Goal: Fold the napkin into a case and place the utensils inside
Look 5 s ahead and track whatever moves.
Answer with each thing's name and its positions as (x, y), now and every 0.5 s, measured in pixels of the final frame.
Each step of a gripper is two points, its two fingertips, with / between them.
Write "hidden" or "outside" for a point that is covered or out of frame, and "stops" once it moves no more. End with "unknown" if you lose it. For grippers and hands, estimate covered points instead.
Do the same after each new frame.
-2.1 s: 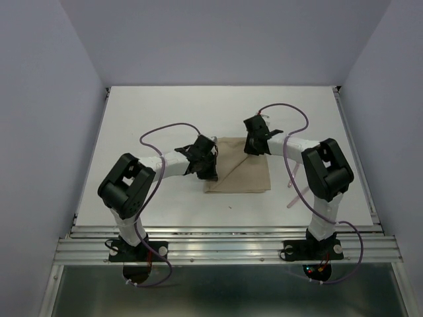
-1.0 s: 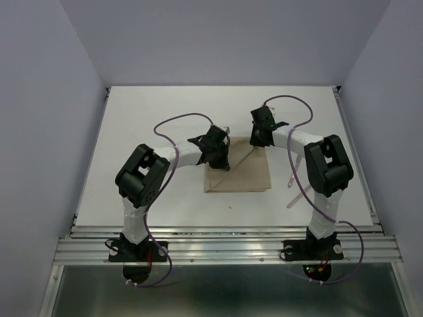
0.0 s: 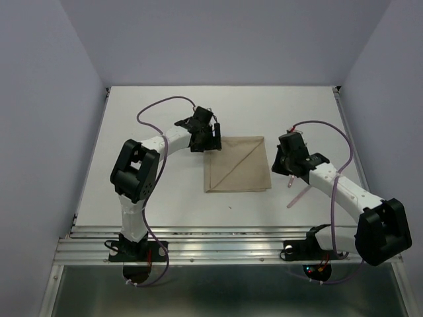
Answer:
robot's left gripper: (204, 150)/(220, 149) (204, 147)/(214, 146) (203, 154)/(209, 153) (201, 155)/(211, 152) (207, 146)/(213, 145) (205, 151)/(212, 150) (209, 151)/(209, 151) (212, 143)/(212, 143) (212, 143)/(212, 143) (207, 141)/(217, 140) (213, 156)/(218, 156)
robot's right gripper: (273, 167)/(275, 168) (273, 171)/(275, 172) (267, 176)/(269, 176) (258, 172)/(260, 172) (257, 168)/(259, 168) (258, 170)/(260, 170) (259, 168)/(261, 168) (261, 169)/(263, 170) (264, 169)/(266, 170) (260, 155)/(261, 156) (260, 141)/(261, 141)

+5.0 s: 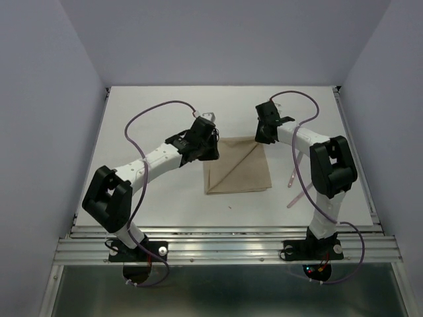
robot's left gripper: (213, 156)/(218, 156) (215, 183)/(218, 183) (214, 184)/(218, 184) (214, 178)/(216, 178) (212, 188)/(212, 188) (210, 182)/(210, 182) (185, 160)/(185, 160) (179, 162)/(179, 162) (181, 163)/(181, 163) (181, 167)/(181, 167) (183, 166)/(183, 166)
robot's right gripper: (260, 141)/(261, 141) (258, 139)/(259, 139) (258, 138)/(258, 138) (258, 137)/(259, 137) (244, 150)/(244, 150) (243, 154)/(243, 154) (218, 160)/(220, 160) (207, 175)/(211, 174) (211, 185)/(216, 184) (222, 188)/(231, 184) (217, 189)/(227, 183)

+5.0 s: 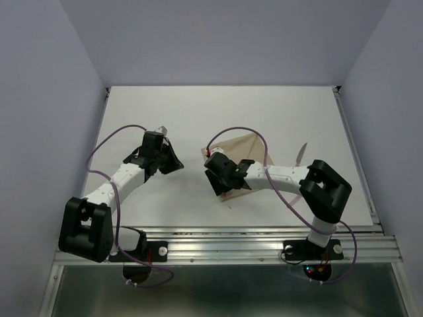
beige cloth napkin: (239, 166) (239, 166) (240, 166) (240, 166) (241, 167) (241, 167) (241, 169) (240, 169) (239, 169) (232, 167) (173, 151)
robot's left gripper: (183, 166)/(183, 166) (185, 170)/(185, 170) (190, 168)/(203, 161) (202, 166)/(213, 159) (208, 164)/(216, 159) (213, 163)/(213, 163) (212, 163)/(212, 163) (211, 164)/(211, 164) (211, 165)/(211, 165) (206, 163)/(206, 163) (155, 132)/(155, 132)
robot's right gripper: (217, 189)/(227, 183) (217, 189)/(221, 186) (219, 186)/(219, 186) (221, 186)/(221, 186) (222, 185)/(222, 185) (225, 187)/(225, 187) (216, 188)/(229, 181) (215, 194)/(227, 187) (217, 191)/(224, 187) (218, 187)/(218, 187) (166, 164)/(166, 164)

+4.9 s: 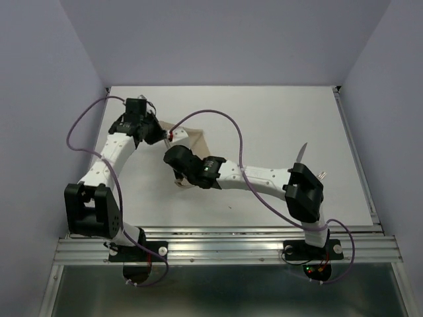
beige cloth napkin: (186, 152) (159, 159) (167, 175) (174, 183) (181, 183) (188, 183) stops
robot's left gripper: (166, 136)/(166, 136) (107, 128)/(107, 128) (165, 148)/(165, 148) (198, 159)/(198, 159) (210, 161)/(210, 161) (213, 155)/(217, 155) (211, 140)/(221, 139) (179, 128)/(188, 124) (183, 147)/(190, 145) (191, 160)/(196, 159) (202, 184)/(209, 183)
robot's right gripper: (176, 167)/(176, 167) (124, 168)/(124, 168) (177, 180)/(177, 180) (205, 190)/(205, 190) (215, 193)/(215, 193) (218, 196)/(218, 196) (216, 198)/(216, 198) (226, 190)/(238, 190) (220, 173)/(229, 174) (221, 167)/(230, 169) (225, 163)/(233, 165)

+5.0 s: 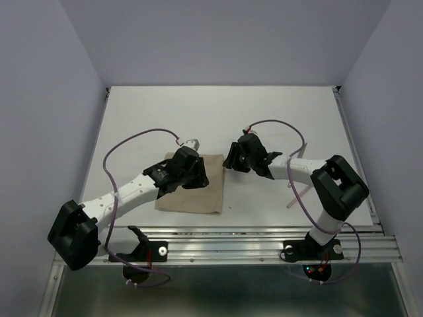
beige cloth napkin: (190, 183) (190, 183) (190, 183) (190, 183) (190, 183) (191, 182) (192, 182) (192, 182) (192, 182) (195, 179) (208, 171)
robot's left gripper: (200, 182)/(208, 181) (217, 205)/(222, 206) (219, 208)/(221, 209) (221, 208)/(221, 208) (222, 208)/(222, 208) (220, 208)/(220, 208) (219, 206)/(224, 207) (214, 194)/(222, 194) (202, 179)/(209, 179) (202, 181)/(208, 180) (193, 178)/(200, 177)
robot's right gripper: (224, 164)/(232, 166) (233, 169)/(238, 171) (225, 165)/(230, 166) (223, 163)/(224, 164) (225, 162)/(225, 162) (226, 160)/(226, 160) (227, 159)/(231, 160) (222, 157)/(235, 162) (220, 159)/(225, 162) (225, 160)/(225, 160) (232, 144)/(235, 144)

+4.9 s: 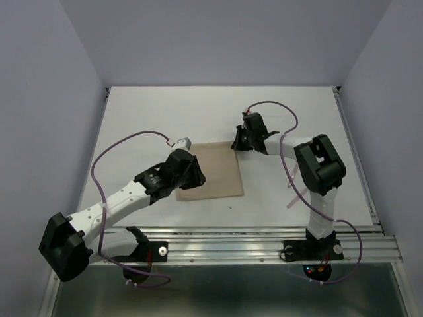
robot's left gripper: (198, 180)/(205, 178) (176, 161)/(179, 160) (178, 149)/(180, 149) (170, 145)/(175, 143) (150, 149)/(158, 145) (138, 153)/(146, 146) (137, 156)/(145, 149) (141, 157)/(150, 150) (153, 165)/(167, 152) (164, 169)/(174, 155) (175, 168)/(182, 156)
robot's right gripper: (232, 147)/(233, 147) (236, 139)/(244, 140) (237, 180)/(237, 180) (236, 173)/(236, 173) (194, 157)/(208, 154) (174, 149)/(191, 145) (175, 154)/(190, 150) (180, 155)/(180, 155) (180, 166)/(180, 166) stops

